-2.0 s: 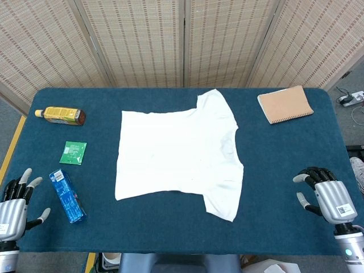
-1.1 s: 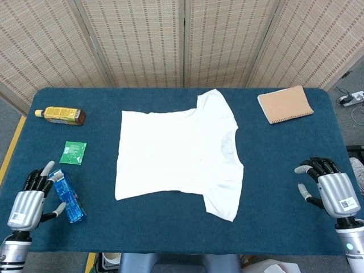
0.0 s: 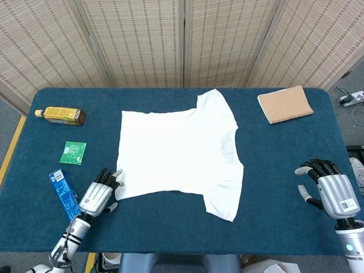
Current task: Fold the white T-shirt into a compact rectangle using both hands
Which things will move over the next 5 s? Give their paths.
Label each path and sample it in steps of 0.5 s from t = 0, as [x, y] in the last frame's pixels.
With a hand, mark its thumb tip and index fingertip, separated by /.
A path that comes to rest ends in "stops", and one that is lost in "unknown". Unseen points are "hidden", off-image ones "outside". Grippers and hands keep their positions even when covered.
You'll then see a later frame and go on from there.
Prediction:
left robot hand: [117, 204]/[123, 184] [121, 201]/[125, 184] [121, 198]/[125, 183] [120, 193]/[124, 184] stops
right robot hand: [299, 186]/[295, 172] [302, 186]/[298, 173] [303, 186]/[300, 173] [302, 186]/[299, 172] [296, 188]/[291, 175] [273, 197]/[265, 184] [253, 206]/[242, 191] [244, 199]/[233, 185] [239, 196]/[228, 183] [236, 195]/[225, 183] [234, 196]/[226, 187]

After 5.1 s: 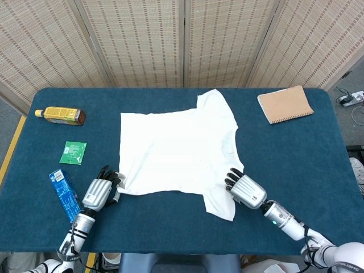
white T-shirt: [183, 154] [181, 154] [177, 164] [172, 177] [168, 191] [167, 205] [167, 215] [170, 212] [171, 204] [172, 202] [171, 200]
left robot hand: [119, 191]/[123, 187] [112, 188]/[117, 184] [104, 193]/[109, 188] [90, 205]/[95, 200] [75, 219]/[81, 214] [67, 234]/[74, 228] [62, 245]/[70, 240] [70, 237]/[76, 232] [84, 218]/[89, 215] [93, 200]/[97, 197] [96, 190]/[99, 186]
right robot hand: [233, 197]/[226, 188] [231, 202]/[226, 194] [230, 210]/[226, 202] [233, 224]/[229, 215] [238, 240]/[234, 232] [243, 258]/[239, 250] [248, 269]/[243, 262] [247, 256]/[244, 247] [243, 237]/[242, 230] [241, 220]/[240, 214] [237, 212]/[237, 206]

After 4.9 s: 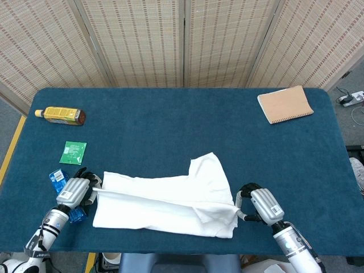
left robot hand: [96, 191]/[99, 188] [97, 185]/[100, 181] [96, 182]/[100, 177] [95, 180]/[99, 175] [94, 178]/[98, 174] [94, 178]/[98, 173] [94, 176]/[97, 172] [93, 176]/[96, 167] [89, 181]/[92, 155] [71, 182]/[69, 152] [64, 188]/[60, 157]
right robot hand: [238, 212]/[238, 206] [234, 210]/[234, 204] [233, 208]/[233, 202] [232, 200]/[233, 194] [232, 195]/[232, 189] [230, 192]/[231, 186] [230, 188]/[231, 182] [229, 188]/[229, 181] [228, 187]/[229, 181] [226, 184]/[227, 173] [227, 181]/[224, 151]

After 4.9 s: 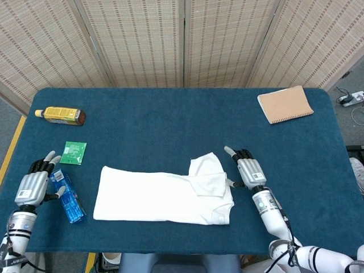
left robot hand: [64, 187]/[60, 157] [62, 189]/[57, 159] [60, 192]/[56, 161] [60, 193]/[55, 162] [59, 193]/[53, 162] [58, 192]/[52, 162] [57, 191]/[51, 160] [57, 190]/[53, 158] [71, 189]/[75, 166] [87, 188]/[97, 171] [96, 189]/[110, 173]
right robot hand: [227, 180]/[225, 148] [225, 186]/[218, 163] [229, 197]/[225, 184] [227, 197]/[220, 186] [225, 192]/[219, 184] [224, 181]/[221, 172] [218, 171]/[213, 150] [216, 162]/[211, 132] [229, 166]/[224, 139] [239, 173]/[234, 148] [244, 177]/[239, 153]

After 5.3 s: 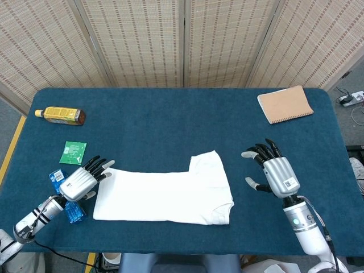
white T-shirt: [168, 193] [168, 193] [168, 193] [168, 193] [169, 193] [169, 193] [170, 193] [171, 193] [158, 192] [136, 189] [129, 189]
left robot hand: [95, 193]/[111, 175] [96, 195]/[113, 177] [98, 194]/[115, 177] [101, 194]/[118, 178] [104, 192]/[116, 181] [106, 191]/[116, 183] [109, 192]/[117, 186] [112, 192]/[119, 188] [90, 190]/[96, 183] [64, 188]/[72, 180] [62, 188]/[70, 180]
right robot hand: [246, 179]/[242, 155] [248, 178]/[244, 155] [250, 178]/[247, 155] [252, 177]/[249, 154] [252, 177]/[248, 155] [251, 177]/[248, 156] [254, 177]/[251, 156] [257, 177]/[255, 157] [253, 178]/[250, 158] [248, 178]/[245, 158] [248, 177]/[245, 158]

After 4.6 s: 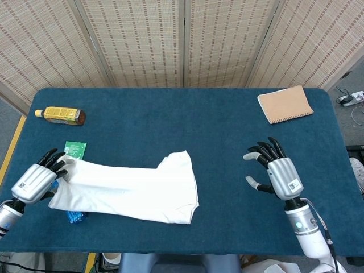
white T-shirt: [131, 189] [129, 189] [144, 191] [153, 192] [157, 191] stops
left robot hand: [59, 188]/[67, 179] [63, 188]/[71, 180] [101, 189]/[107, 181] [133, 192]/[138, 185] [155, 193]/[160, 186] [167, 195]/[173, 188] [174, 193]/[180, 187] [179, 198]/[192, 179] [169, 193]/[182, 165] [123, 180]/[127, 148] [86, 178]/[81, 146]
right robot hand: [247, 177]/[244, 158] [249, 177]/[246, 158] [257, 175]/[255, 156] [265, 174]/[264, 154] [271, 173]/[271, 154] [276, 174]/[275, 154] [279, 174]/[279, 154] [279, 173]/[280, 153] [281, 173]/[281, 154] [285, 177]/[283, 159] [289, 180]/[285, 164]

